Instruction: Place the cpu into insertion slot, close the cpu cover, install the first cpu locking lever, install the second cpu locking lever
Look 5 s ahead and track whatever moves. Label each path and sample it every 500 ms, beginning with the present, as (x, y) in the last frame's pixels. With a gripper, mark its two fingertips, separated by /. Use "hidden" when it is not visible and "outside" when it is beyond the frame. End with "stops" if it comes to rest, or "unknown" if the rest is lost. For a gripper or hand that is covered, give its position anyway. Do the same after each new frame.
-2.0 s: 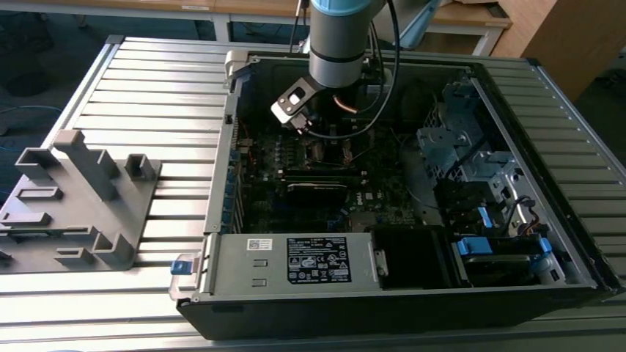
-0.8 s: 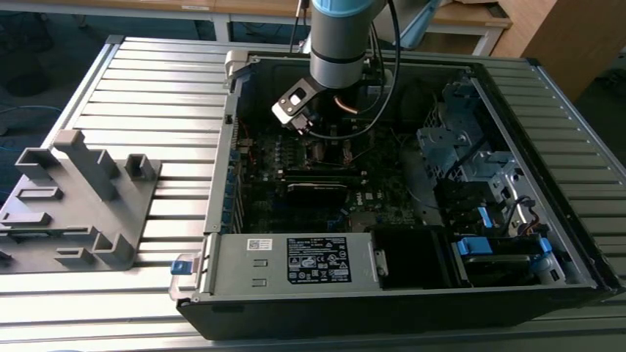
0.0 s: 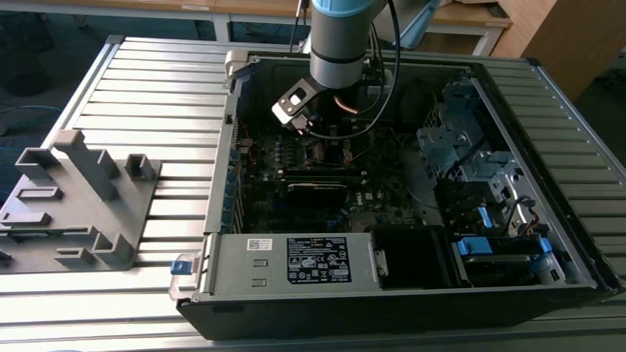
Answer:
gripper: (332, 162)/(329, 145) (332, 162)/(330, 144) (332, 164)/(329, 142) (332, 163)/(329, 141) (333, 161)/(330, 138) (333, 159)/(330, 137) (333, 159)/(330, 137) (333, 158)/(330, 138) (332, 155)/(330, 142) (332, 152)/(331, 146) (331, 149)/(331, 149)

